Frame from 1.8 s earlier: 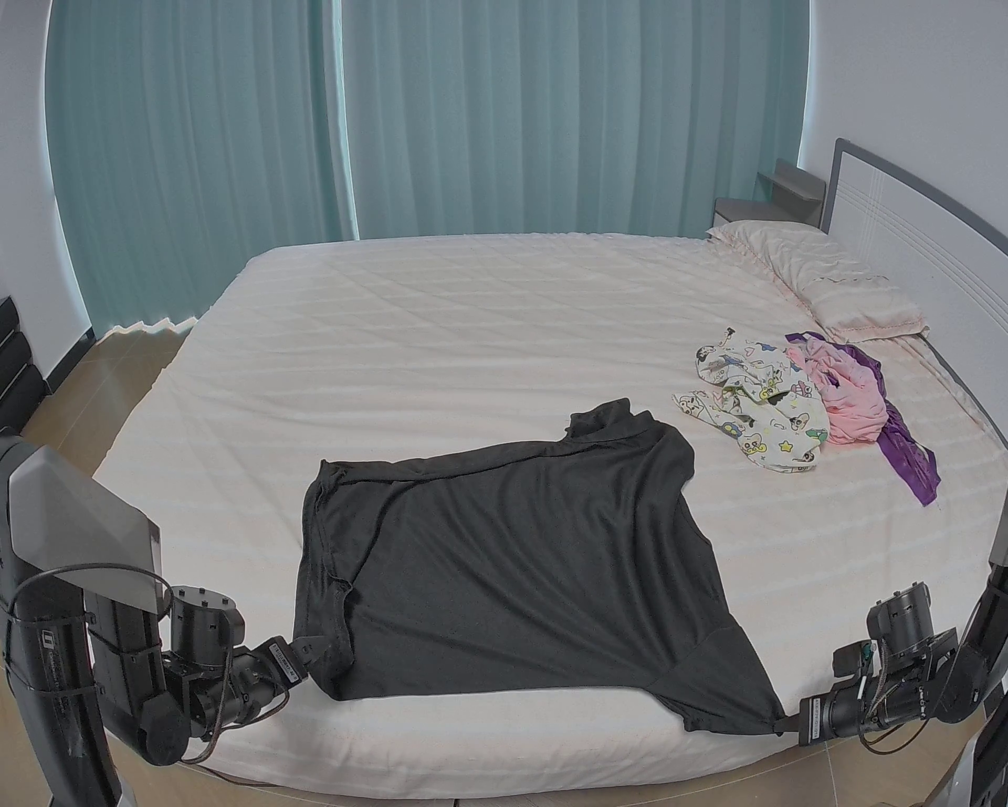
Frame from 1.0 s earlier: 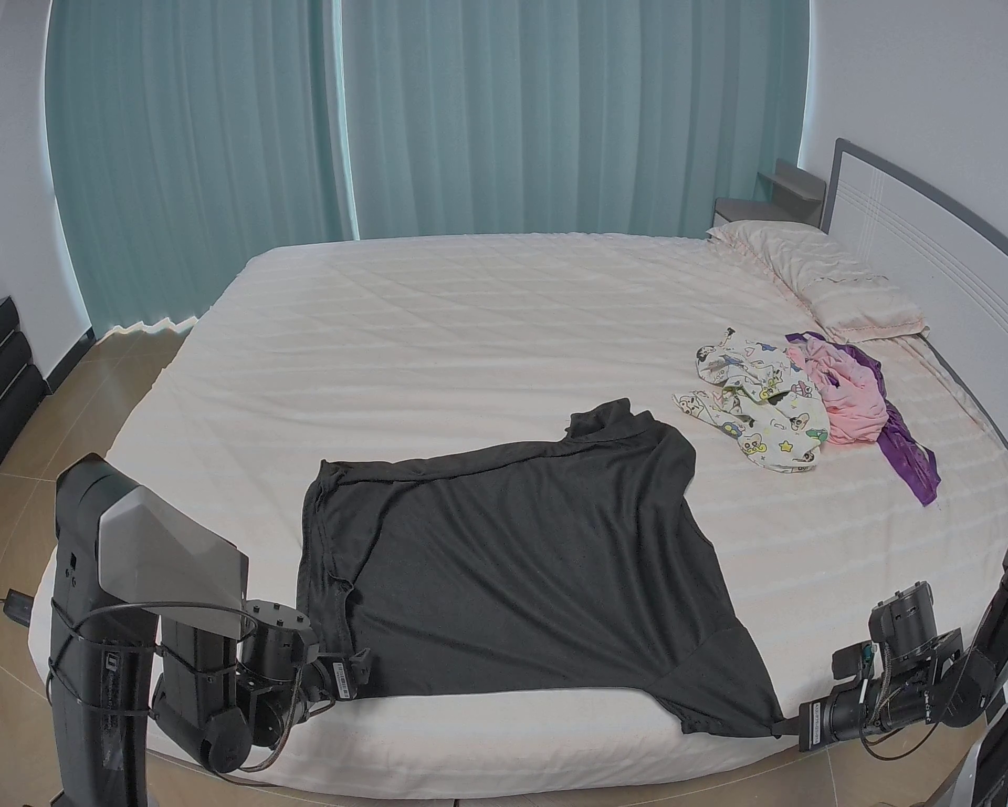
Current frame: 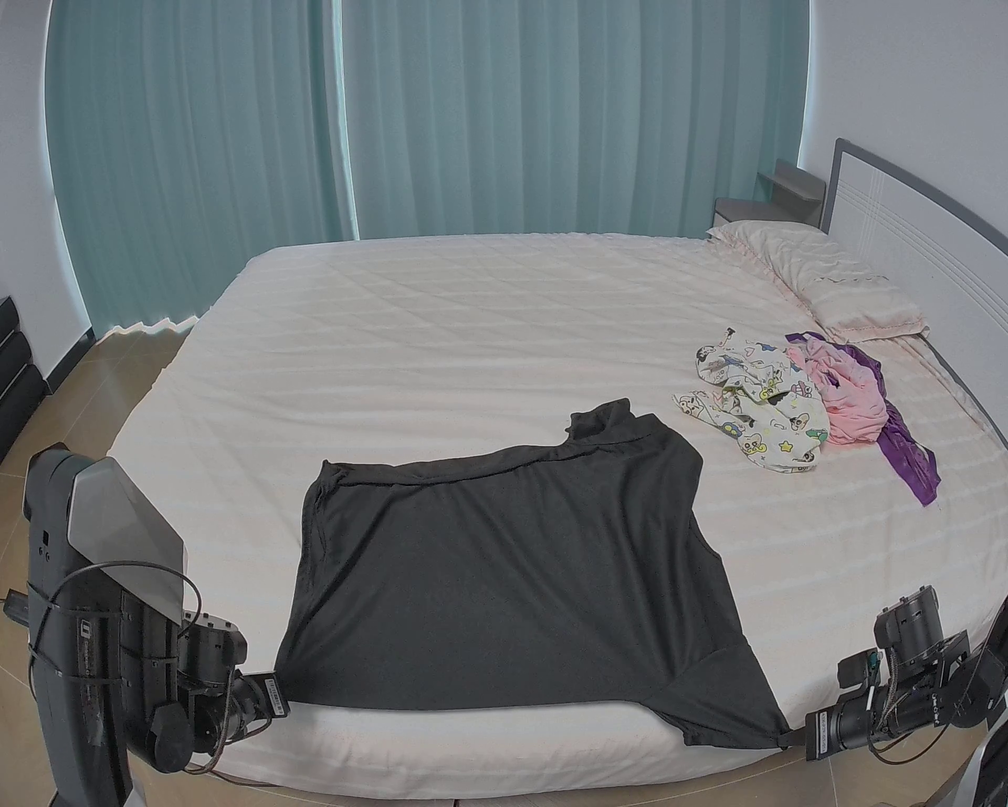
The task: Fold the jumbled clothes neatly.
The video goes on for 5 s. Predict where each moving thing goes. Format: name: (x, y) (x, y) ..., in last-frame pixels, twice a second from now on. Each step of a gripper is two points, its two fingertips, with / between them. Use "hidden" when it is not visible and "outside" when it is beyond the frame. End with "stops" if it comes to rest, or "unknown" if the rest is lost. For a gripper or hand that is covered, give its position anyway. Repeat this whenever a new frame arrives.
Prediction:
black T-shirt: (526, 578) (526, 587) (526, 593) (526, 593) (527, 618) (528, 642) (528, 651) (528, 651) (528, 651) (526, 648) (521, 637)
robot's left gripper: (260, 682)/(264, 681) (256, 723)/(259, 723) (230, 723)/(294, 715) (235, 675)/(284, 645) (238, 655)/(277, 611) (240, 664)/(280, 620) (249, 620)/(284, 569) (273, 534)/(315, 490) (294, 545)/(343, 512) (301, 521)/(304, 519) (276, 479)/(278, 477)
robot's right gripper: (781, 738)/(784, 737) (785, 758)/(788, 757) (755, 770)/(809, 750) (762, 680)/(812, 680) (758, 652)/(803, 663) (751, 663)/(798, 672) (751, 665)/(797, 674) (752, 668)/(798, 676) (749, 674)/(796, 681) (746, 659)/(793, 665) (727, 555)/(776, 568)

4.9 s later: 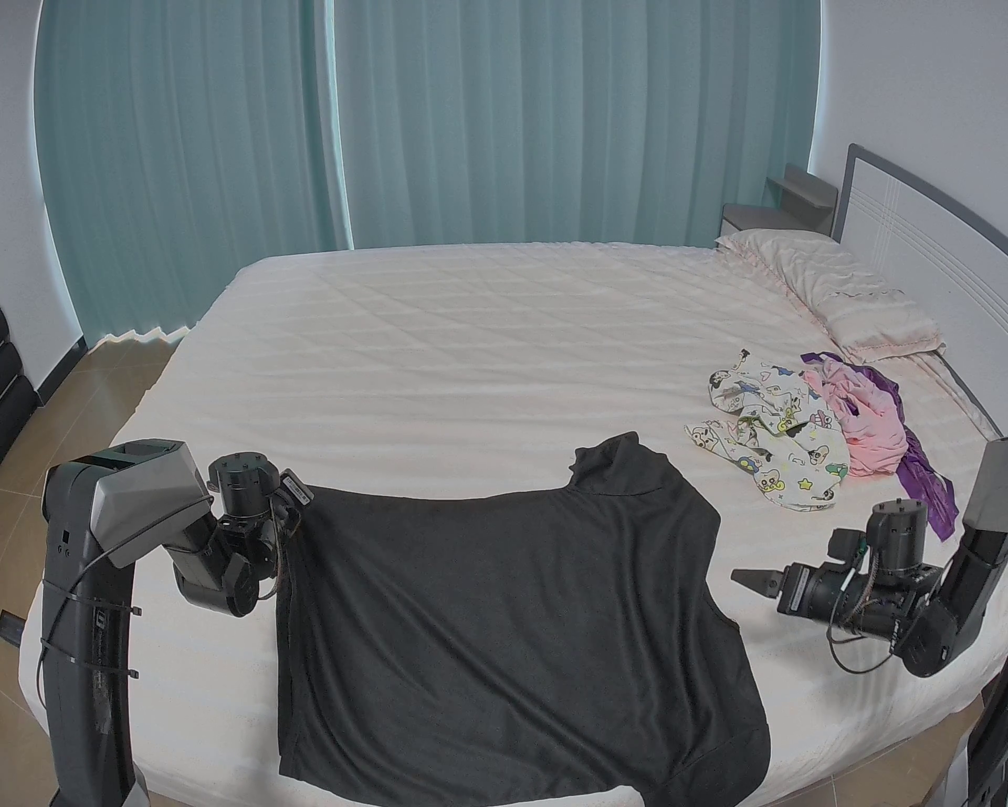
black T-shirt: (521, 638) (518, 633) (517, 630) (519, 627) (524, 622) (526, 623) (526, 624) (526, 611) (526, 578) (526, 552) (526, 552)
robot's left gripper: (280, 484)/(283, 482) (266, 468)/(268, 465) (265, 471)/(267, 468) (267, 476)/(269, 473) (270, 453)/(272, 451) (274, 482)/(295, 463) (252, 508)/(294, 472) (240, 575)/(284, 534) (253, 661)/(300, 621) (280, 667)/(326, 624) (286, 635)/(337, 603)
robot's right gripper: (735, 574)/(784, 586) (699, 511)/(747, 532) (680, 505)/(724, 527) (712, 512)/(715, 514) (733, 472)/(735, 474) (709, 480)/(738, 500) (722, 480)/(762, 510) (754, 525)/(795, 560) (785, 592)/(820, 635) (776, 602)/(811, 644) (768, 601)/(803, 642)

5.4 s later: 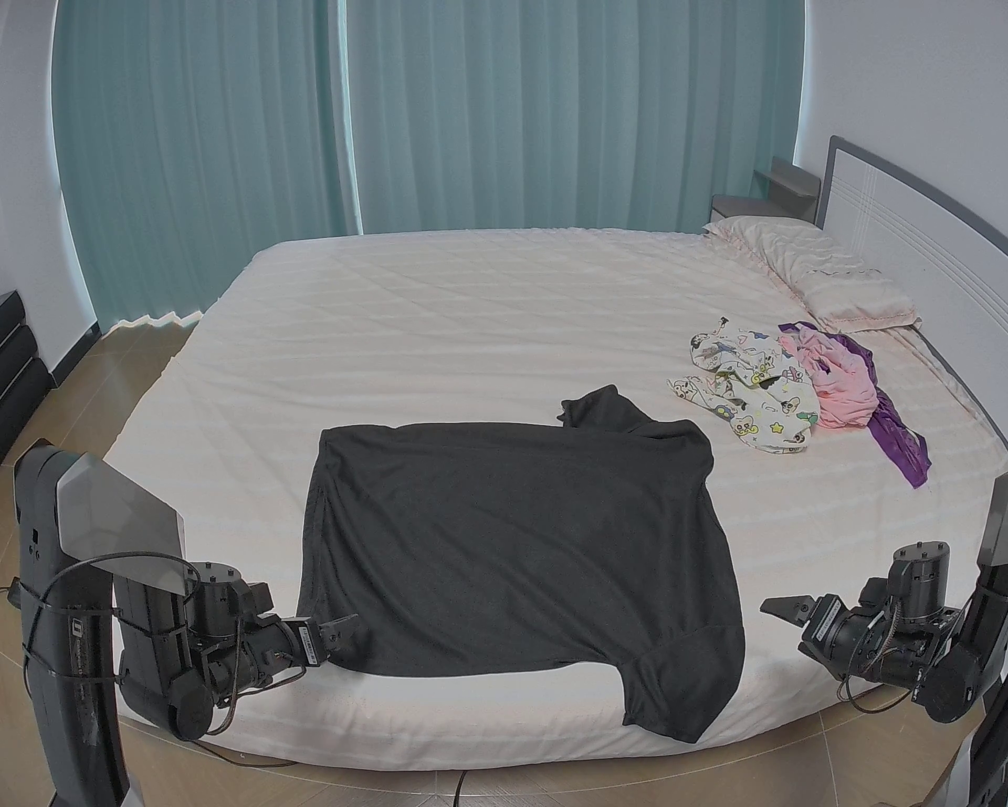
robot's left gripper: (294, 621)/(355, 618) (306, 611)/(368, 619) (309, 619)/(369, 627) (294, 632)/(355, 641) (265, 657)/(324, 668) (270, 657)/(323, 631) (290, 656)/(346, 628) (296, 657)/(299, 655) (298, 660)/(301, 658) (309, 653)/(312, 651) (308, 661)/(311, 659)
robot's right gripper: (766, 604)/(801, 644) (763, 607)/(798, 646) (761, 608)/(797, 647) (760, 609)/(797, 648) (760, 610)/(796, 649) (756, 615)/(793, 653) (753, 618)/(790, 657) (750, 621)/(787, 659) (734, 635)/(779, 661) (712, 612)/(757, 638) (729, 595)/(732, 596)

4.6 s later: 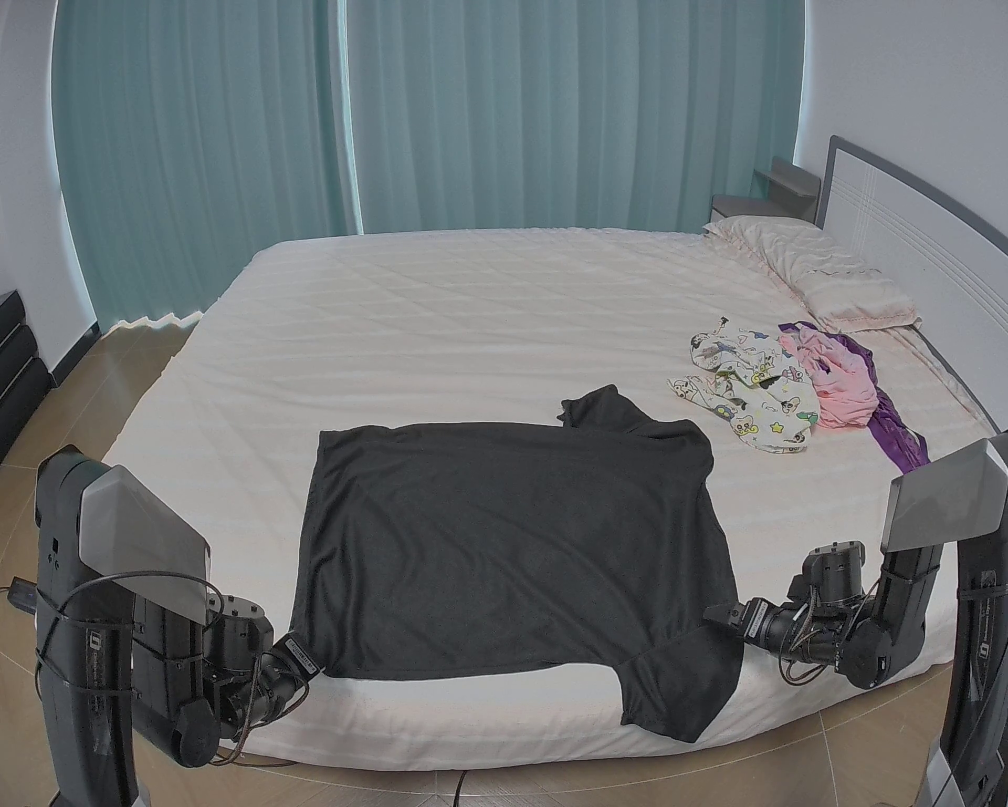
robot's right gripper: (709, 611)/(754, 635) (730, 579)/(732, 580) (712, 539)/(739, 552) (733, 559)/(777, 593) (717, 637)/(765, 669) (700, 656)/(750, 682) (693, 665)/(745, 685) (690, 662)/(741, 682) (720, 678)/(724, 679) (746, 679)/(750, 680) (777, 689)/(781, 690)

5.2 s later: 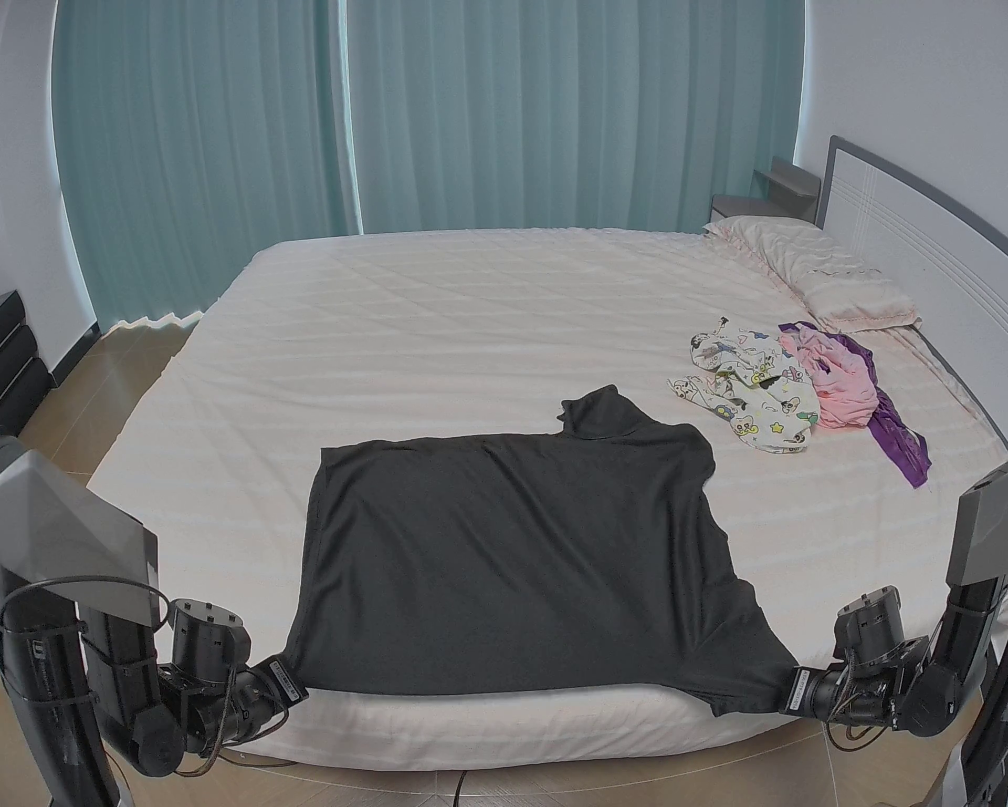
black T-shirt: (532, 566) (536, 589) (536, 606) (535, 591) (535, 566) stops
robot's left gripper: (291, 680)/(294, 679) (295, 729)/(299, 728) (295, 762)/(300, 762) (300, 713)/(304, 712) (294, 629)/(298, 628) (300, 600)/(304, 598) (310, 590)/(313, 588) (314, 595)/(318, 593) (293, 612)/(340, 582) (291, 645)/(339, 597) (297, 636)/(337, 581)
robot's right gripper: (788, 692)/(792, 692) (802, 717)/(806, 717) (811, 727)/(816, 727) (816, 663)/(820, 663) (802, 586)/(806, 587) (782, 548)/(786, 549) (755, 531)/(759, 532) (739, 534)/(743, 535) (702, 528)/(756, 546) (717, 525)/(761, 569) (713, 521)/(755, 566)

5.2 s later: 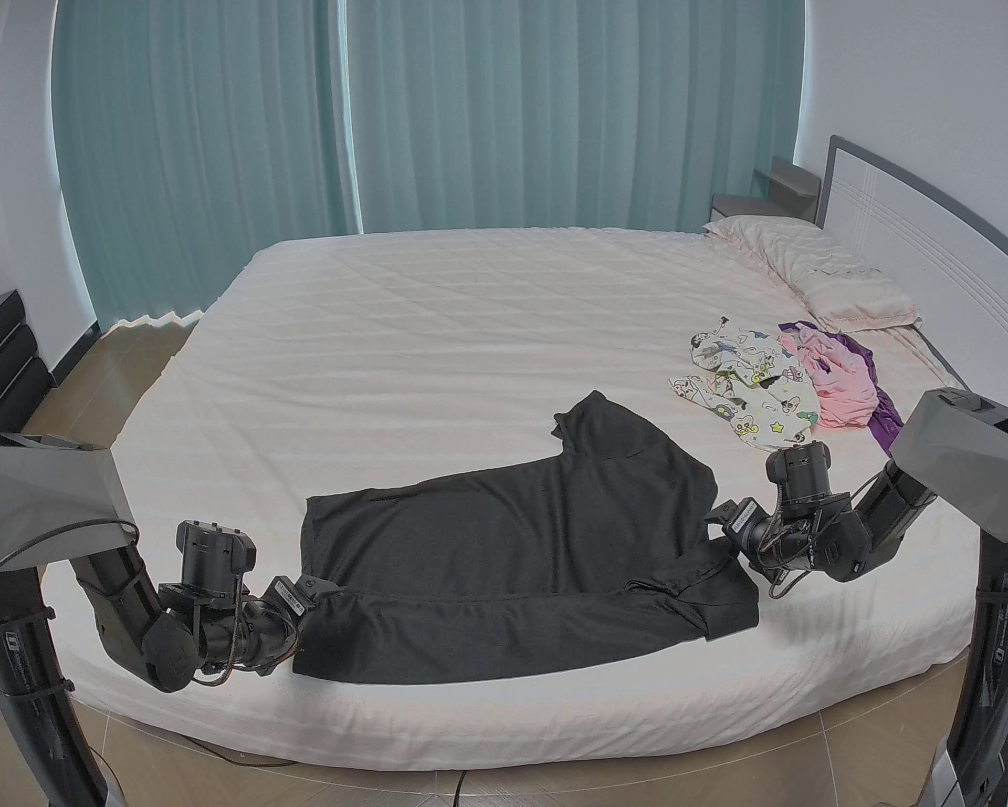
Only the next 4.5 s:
robot's right gripper: (710, 518)/(751, 562) (731, 550)/(733, 552) (740, 532)/(742, 534) (705, 516)/(751, 557) (680, 533)/(729, 574) (673, 527)/(721, 567) (700, 540)/(704, 544) (708, 528)/(711, 531) (715, 542)/(719, 545) (709, 570)/(722, 579)

